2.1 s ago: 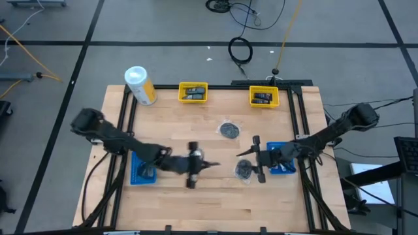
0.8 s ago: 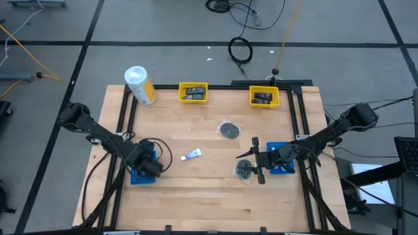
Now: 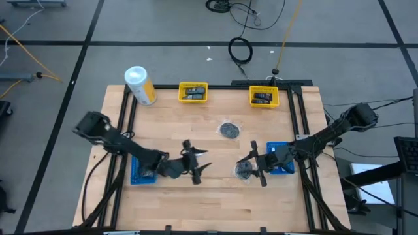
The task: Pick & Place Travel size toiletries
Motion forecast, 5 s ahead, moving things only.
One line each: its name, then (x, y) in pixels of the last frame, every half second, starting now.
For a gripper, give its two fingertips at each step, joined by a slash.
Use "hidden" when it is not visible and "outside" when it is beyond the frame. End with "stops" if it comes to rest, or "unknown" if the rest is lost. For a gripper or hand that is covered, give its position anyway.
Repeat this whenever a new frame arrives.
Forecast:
dark shower cap in clear wrapper: (244, 170) (244, 170) (243, 171) (242, 171) (239, 170) (236, 169) (232, 168) (226, 171) hidden hidden hidden
robot's left gripper: (208, 151)/(211, 162) (216, 154)/(219, 165) (217, 154)/(219, 165) (217, 154)/(219, 165) (217, 152)/(221, 162) (226, 158)/(228, 167) (231, 163)/(232, 171) (228, 170)/(228, 171) (173, 163)/(174, 164) (139, 164)/(141, 165) (131, 161)/(140, 164)
robot's right gripper: (239, 171)/(237, 163) (239, 161)/(239, 151) (241, 163)/(241, 152) (239, 165)/(238, 162) (233, 156)/(233, 156) (231, 158)/(231, 158) (231, 160)/(231, 160) (236, 168)/(235, 160) (247, 164)/(247, 156) (249, 161)/(249, 153) (249, 160)/(249, 153)

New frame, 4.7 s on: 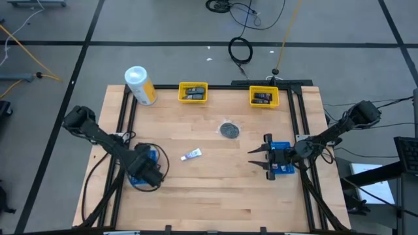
small white toothpaste tube: (191, 155) (191, 155) (191, 155) (191, 155) (191, 155) (191, 155) (191, 155) (192, 155) (193, 156) (198, 158) (211, 162)
robot's left gripper: (135, 163)/(139, 164) (136, 160)/(143, 164) (146, 164)/(149, 166) (137, 163)/(137, 163) (137, 162)/(138, 163) (140, 165)/(141, 166) (155, 151)/(155, 151) (204, 157)/(205, 164) (186, 152)/(190, 162) (198, 160)/(199, 164) (213, 163)/(213, 167)
robot's right gripper: (249, 160)/(249, 153) (249, 160)/(249, 153) (249, 160)/(249, 153) (249, 160)/(249, 153) (248, 159)/(248, 152) (248, 159)/(248, 152) (248, 159)/(248, 152) (248, 159)/(248, 153) (248, 159)/(248, 153) (247, 167)/(245, 161) (228, 172)/(226, 161)

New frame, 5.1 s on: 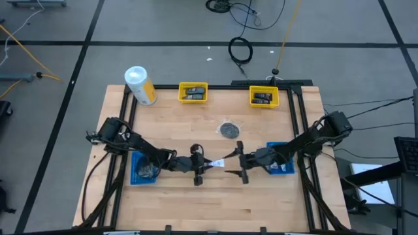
small white toothpaste tube: (214, 163) (215, 163) (217, 164) (228, 170) (238, 176) (266, 167) (281, 158) hidden hidden (279, 161) (279, 161)
robot's left gripper: (213, 162)/(213, 166) (212, 162)/(213, 166) (213, 162)/(213, 166) (213, 159)/(214, 166) (198, 146)/(201, 153) (199, 145)/(202, 151) (202, 140)/(204, 146) (203, 141)/(205, 147) stops
robot's right gripper: (224, 171)/(223, 158) (217, 165)/(217, 154) (217, 166)/(217, 158) (218, 165)/(218, 161) (232, 171)/(231, 169) (274, 167)/(275, 165) (291, 153)/(293, 151) (283, 154)/(290, 150) (251, 167)/(252, 159) (241, 145)/(244, 136) (239, 130)/(244, 124)

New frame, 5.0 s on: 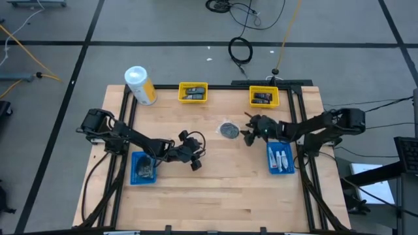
dark shower cap in clear wrapper: (229, 130) (226, 133) (221, 143) (216, 153) (215, 161) (216, 164) (215, 163) (208, 163) (181, 164) (149, 164) (142, 165)
robot's left gripper: (203, 144)/(205, 149) (203, 145)/(205, 151) (204, 143)/(207, 148) (208, 141)/(211, 151) (208, 140)/(212, 154) (216, 157)/(215, 169) (216, 157)/(215, 165) (215, 162)/(215, 162) (189, 164)/(189, 165) (143, 156)/(144, 157) (139, 155)/(140, 156)
robot's right gripper: (239, 130)/(244, 124) (234, 131)/(237, 128) (229, 141)/(229, 141) (223, 150)/(223, 150) (223, 155)/(223, 155) (221, 157)/(221, 157) (220, 155)/(220, 155) (222, 151)/(223, 145) (226, 147)/(228, 139) stops

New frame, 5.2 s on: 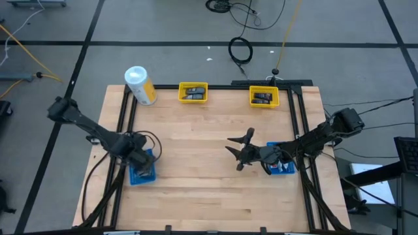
robot's left gripper: (139, 156)/(140, 156) (142, 158)/(145, 160) (135, 165)/(143, 170) (134, 174)/(139, 178) (152, 156)/(156, 160) (158, 175)/(161, 180) (177, 154)/(179, 161) (189, 137)/(193, 143) (197, 143)/(200, 150) stops
robot's right gripper: (226, 146)/(228, 139) (226, 146)/(228, 139) (226, 146)/(228, 139) (226, 146)/(228, 139) (226, 146)/(228, 139) (226, 146)/(228, 139) (226, 147)/(228, 140) (242, 157)/(241, 150) (267, 144)/(266, 137) (263, 149)/(262, 143) (263, 146)/(263, 145)

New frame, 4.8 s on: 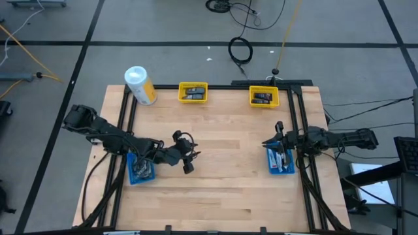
robot's left gripper: (199, 144)/(201, 151) (187, 139)/(187, 139) (171, 137)/(171, 137) (167, 137)/(167, 138) stops

